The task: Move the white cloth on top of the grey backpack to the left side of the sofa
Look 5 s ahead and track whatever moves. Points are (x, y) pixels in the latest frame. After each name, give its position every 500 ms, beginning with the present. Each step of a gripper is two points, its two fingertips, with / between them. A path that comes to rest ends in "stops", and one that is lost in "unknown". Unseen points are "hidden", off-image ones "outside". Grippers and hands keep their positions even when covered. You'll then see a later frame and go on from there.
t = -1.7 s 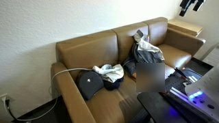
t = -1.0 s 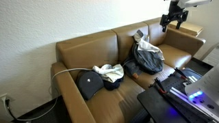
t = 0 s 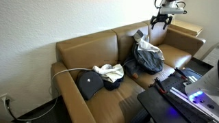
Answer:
white cloth with grey checks: (147, 46) (147, 46) (147, 46) (147, 46) (147, 46) (147, 46) (147, 46) (147, 46) (147, 44) (146, 38) (145, 27)
gripper: (163, 29)/(153, 29) (160, 29)/(150, 28) (157, 29)/(148, 28) (151, 28)/(144, 28) (148, 26)/(141, 27) (145, 29)/(138, 31) (144, 33)/(138, 36) (139, 35)/(137, 36) (142, 36)/(142, 36) (143, 20)/(143, 20) outside

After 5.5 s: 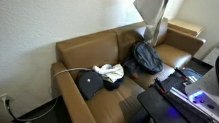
white cloth with grey checks: (152, 14) (164, 17) (169, 29) (150, 39) (133, 49) (133, 55) (132, 60) (120, 76) (115, 80) (112, 78) (103, 77)
gripper: outside outside outside outside (128, 25)/(128, 25) (125, 48)/(125, 48) (123, 46)/(123, 46) (118, 50)/(118, 50) (117, 53)/(117, 53) (92, 44)/(92, 44) (92, 42)/(92, 42)

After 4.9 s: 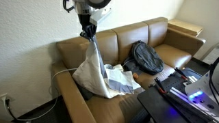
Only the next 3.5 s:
gripper: (91, 42)/(91, 42) (91, 37)/(91, 37) (85, 27)/(83, 28) (93, 23)/(86, 27) (98, 40)/(89, 46) (93, 33)/(83, 38) (93, 37)/(84, 42) (89, 37)/(80, 44)

